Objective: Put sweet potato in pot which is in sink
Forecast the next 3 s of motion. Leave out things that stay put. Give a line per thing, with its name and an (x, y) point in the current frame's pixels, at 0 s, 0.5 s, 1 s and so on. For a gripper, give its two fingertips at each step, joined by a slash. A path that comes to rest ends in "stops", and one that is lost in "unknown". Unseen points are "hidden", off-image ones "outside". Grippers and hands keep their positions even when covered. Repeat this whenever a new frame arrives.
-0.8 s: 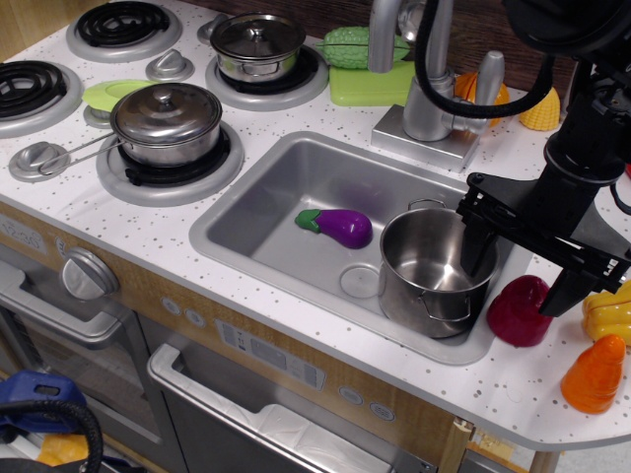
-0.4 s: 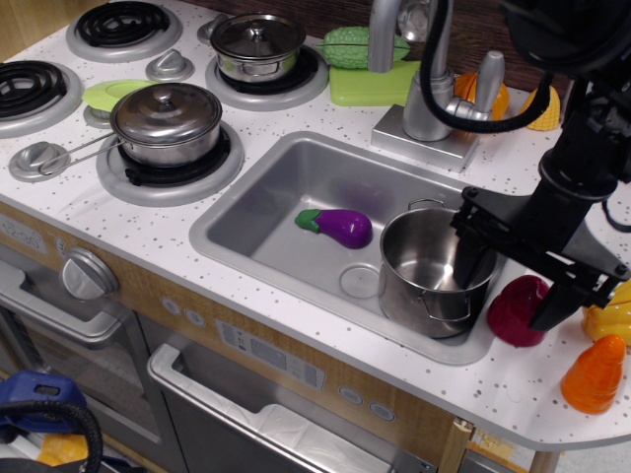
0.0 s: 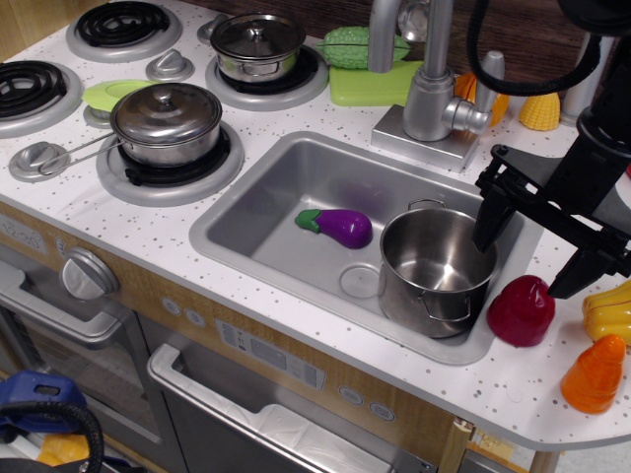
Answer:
dark red toy sweet potato: (521, 311) (522, 309) (522, 307) (523, 305) (493, 282) (455, 253) (433, 236)
black robot gripper: (480, 250)/(556, 297) (483, 262)/(556, 308) (485, 274)/(556, 319) (488, 285)/(556, 330) (463, 267)/(522, 311) (433, 240)/(480, 284) (414, 225)/(455, 268)

